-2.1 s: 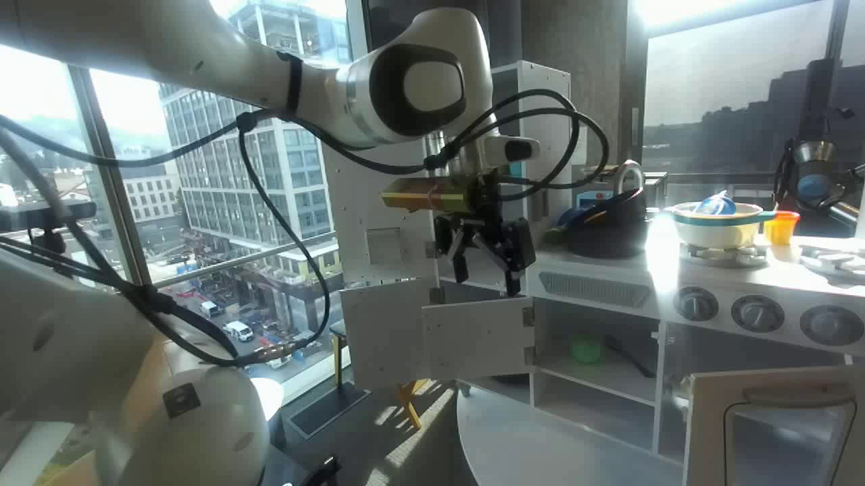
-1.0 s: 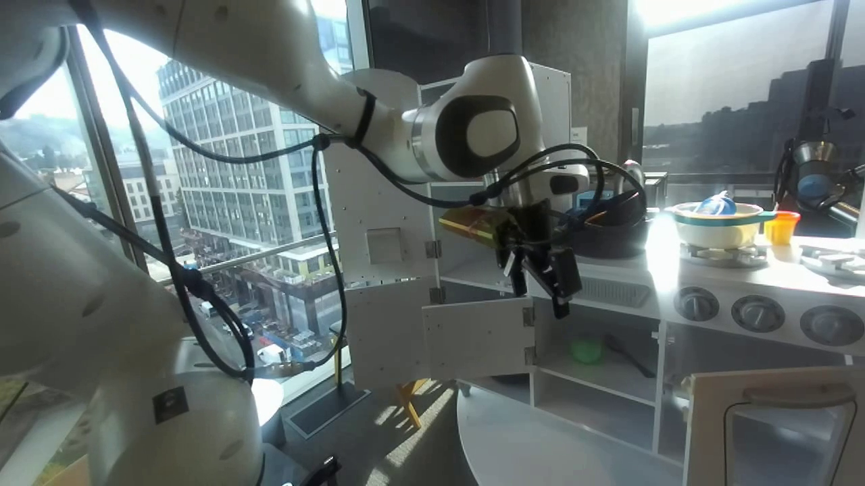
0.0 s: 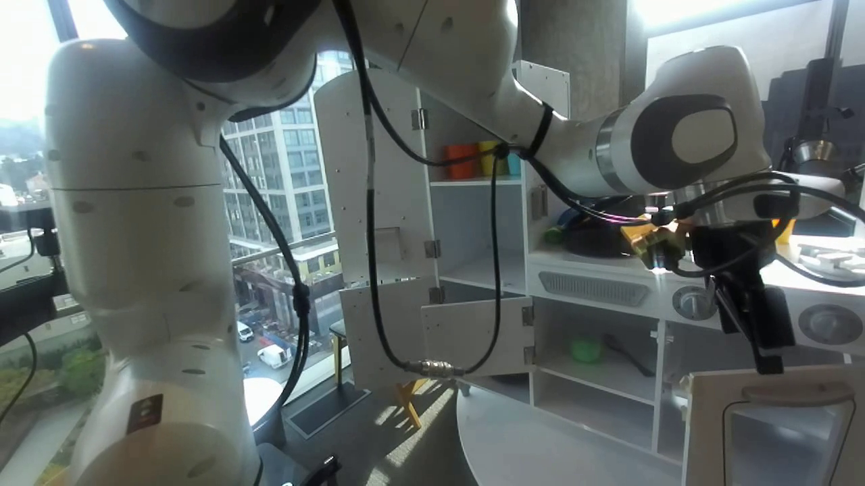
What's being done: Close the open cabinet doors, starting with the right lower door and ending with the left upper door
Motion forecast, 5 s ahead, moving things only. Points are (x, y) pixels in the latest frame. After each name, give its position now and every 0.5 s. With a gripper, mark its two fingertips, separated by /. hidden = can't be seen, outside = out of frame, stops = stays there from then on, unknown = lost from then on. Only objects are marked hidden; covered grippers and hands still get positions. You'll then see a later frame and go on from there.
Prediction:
white oven door with window: (780, 451) (780, 451) (770, 439) (761, 428) (759, 426) stops
gripper: (776, 373)/(739, 336) (814, 440)/(781, 400) (768, 439)/(739, 401) (714, 387)/(688, 352) (684, 369)/(658, 334) (679, 378)/(655, 340) (677, 384)/(656, 342) (668, 372)/(633, 334) (569, 361)/(528, 340) (466, 341)/(434, 331) (427, 308)/(397, 302)

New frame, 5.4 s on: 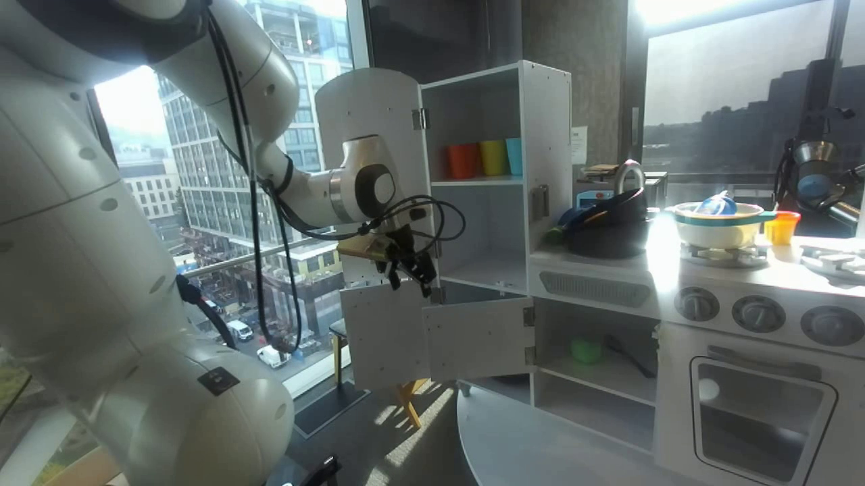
wide white cabinet door with grey handle: (477, 339) (477, 339) (496, 349) (551, 375) (575, 371) (585, 362) stops
gripper: (427, 295)/(398, 290) (446, 298)/(418, 291) (498, 299)/(469, 292) (522, 309)/(492, 300) (552, 321)/(520, 310) (581, 339)/(552, 319) (581, 348)/(555, 322) (596, 342)/(565, 319) (557, 343)/(519, 334) (465, 354)/(426, 357) (384, 360)/(349, 358)

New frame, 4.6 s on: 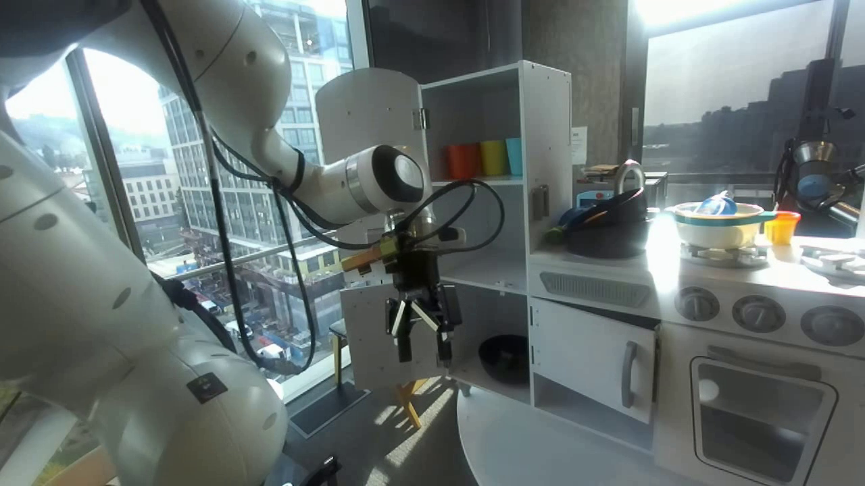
small white freezer door: (393, 333) (393, 333) (393, 333) (393, 333) (393, 333) (393, 333) (394, 336) (401, 346) (426, 358) (458, 359) (476, 351)
gripper: (449, 358)/(410, 362) (369, 356)/(336, 352) (336, 323)/(312, 309) (351, 298)/(334, 279) (382, 289)/(367, 269) (386, 295)/(370, 276) (393, 318)/(379, 298) (410, 321)/(393, 306) (442, 319)/(423, 311) (467, 306)/(443, 307) (497, 285)/(471, 285)

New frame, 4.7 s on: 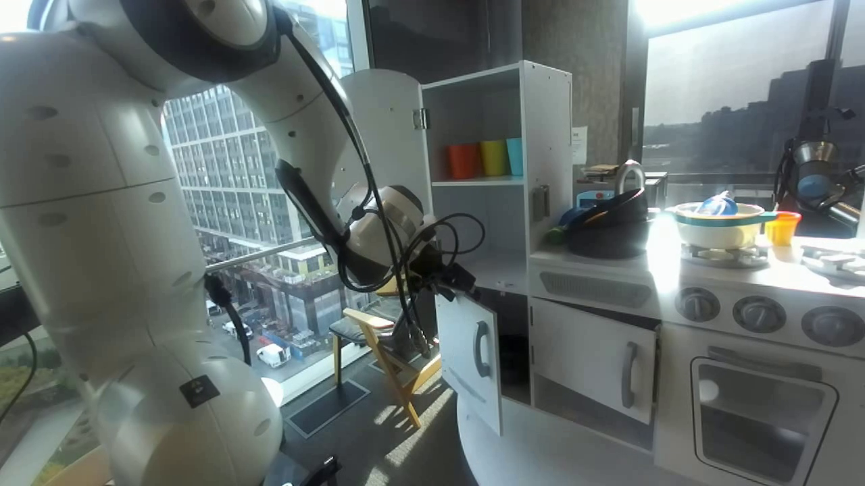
small white freezer door: (469, 356) (481, 346) stops
gripper: (477, 298)/(452, 299) (509, 290)/(484, 287) (513, 277)/(489, 269) (480, 254)/(460, 253) (384, 190)/(375, 190) (305, 175)/(298, 169) (280, 202)/(267, 194) (281, 213)/(268, 204) (273, 203)/(257, 196) (287, 167)/(268, 167) (298, 150)/(280, 152)

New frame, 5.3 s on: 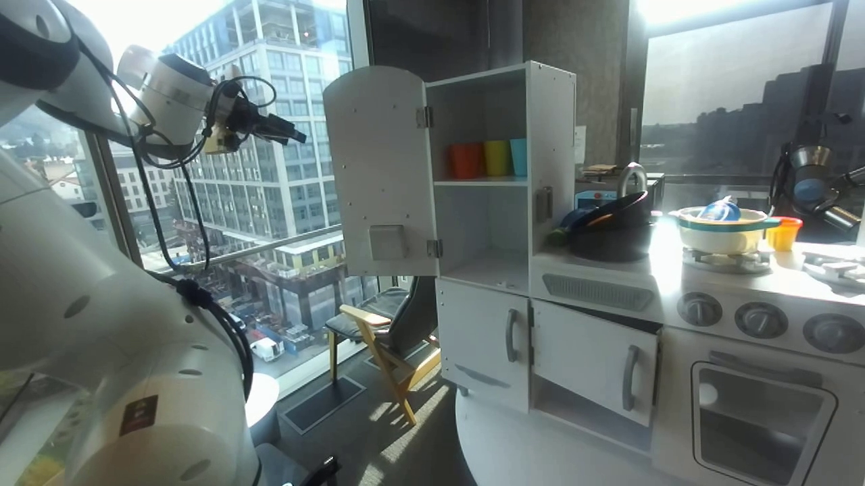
gripper: (305, 138)/(288, 141) (322, 131)/(306, 133) (335, 126)/(321, 130) (343, 121)/(332, 126) (345, 116)/(337, 122) (323, 117)/(317, 125) (318, 122)/(312, 130) (297, 135)/(288, 142) (313, 135)/(304, 142) (335, 130)/(327, 136) (340, 117)/(333, 124)

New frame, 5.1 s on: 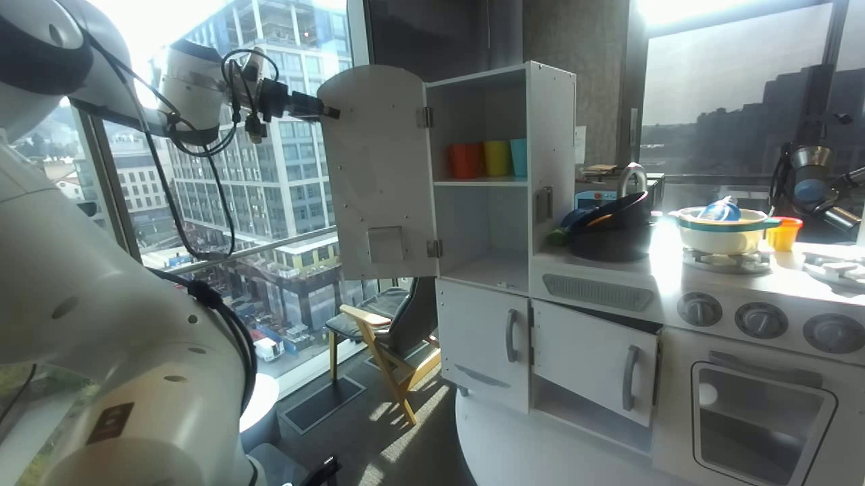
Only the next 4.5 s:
tall white arched fridge door: (380, 174) (377, 176) (377, 177) (377, 178) (379, 179) (390, 181) (404, 183) (423, 184) (441, 182) (460, 178)
gripper: (339, 113)/(333, 120) (339, 99)/(337, 108) (329, 92)/(331, 105) (325, 96)/(328, 108) (337, 98)/(340, 110) (349, 87)/(356, 99) (374, 102)/(383, 112) (407, 118)/(415, 123) (428, 122)/(431, 126) (455, 136)/(452, 134)

